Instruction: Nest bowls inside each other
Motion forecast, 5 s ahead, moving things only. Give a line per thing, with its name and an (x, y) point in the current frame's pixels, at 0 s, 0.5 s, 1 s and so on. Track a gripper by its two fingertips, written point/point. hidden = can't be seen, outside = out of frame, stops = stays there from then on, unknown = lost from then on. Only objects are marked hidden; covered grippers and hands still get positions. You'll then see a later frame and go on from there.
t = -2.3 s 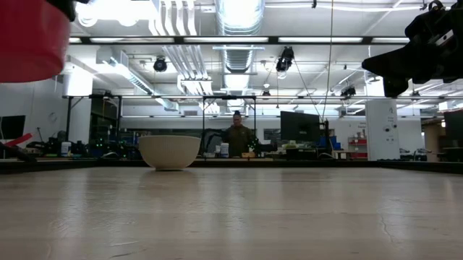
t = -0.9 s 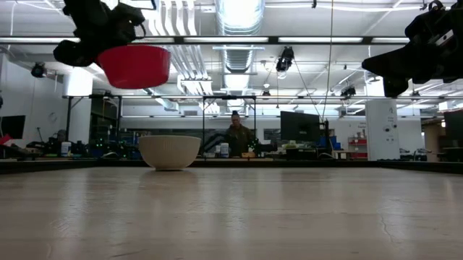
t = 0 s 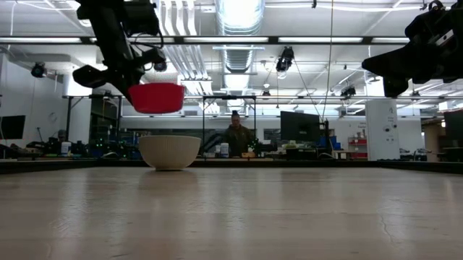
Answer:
red bowl: (157, 98) (164, 110) (166, 116) (169, 122) (169, 129) (169, 137) (170, 140) (171, 139) (169, 140) hidden hidden
left gripper: (134, 105)/(139, 102) (142, 118)/(146, 115) (145, 124)/(149, 121) (148, 131)/(151, 128) (148, 136)/(151, 134) (147, 142)/(150, 139) (148, 144)/(151, 142) (148, 141)/(153, 139) (146, 140)/(156, 139) (144, 134)/(154, 133) (151, 123)/(161, 121)

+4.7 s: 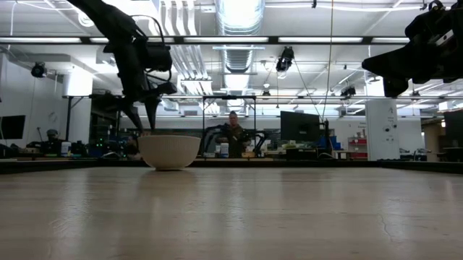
left gripper: (143, 132)/(153, 131) (156, 117)/(165, 114) (169, 103)/(177, 98) (171, 82)/(178, 77) (178, 50)/(183, 43) (183, 30)/(186, 22) outside outside (143, 7)/(139, 0) (121, 6)/(114, 0) (101, 4)/(93, 0)

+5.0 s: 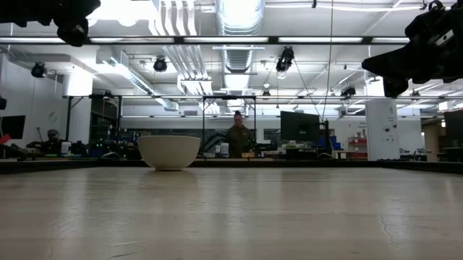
left gripper: (101, 4)/(93, 0) (101, 19)/(92, 11) (105, 38)/(95, 27) (112, 55)/(103, 44) (117, 61)/(109, 51) stops

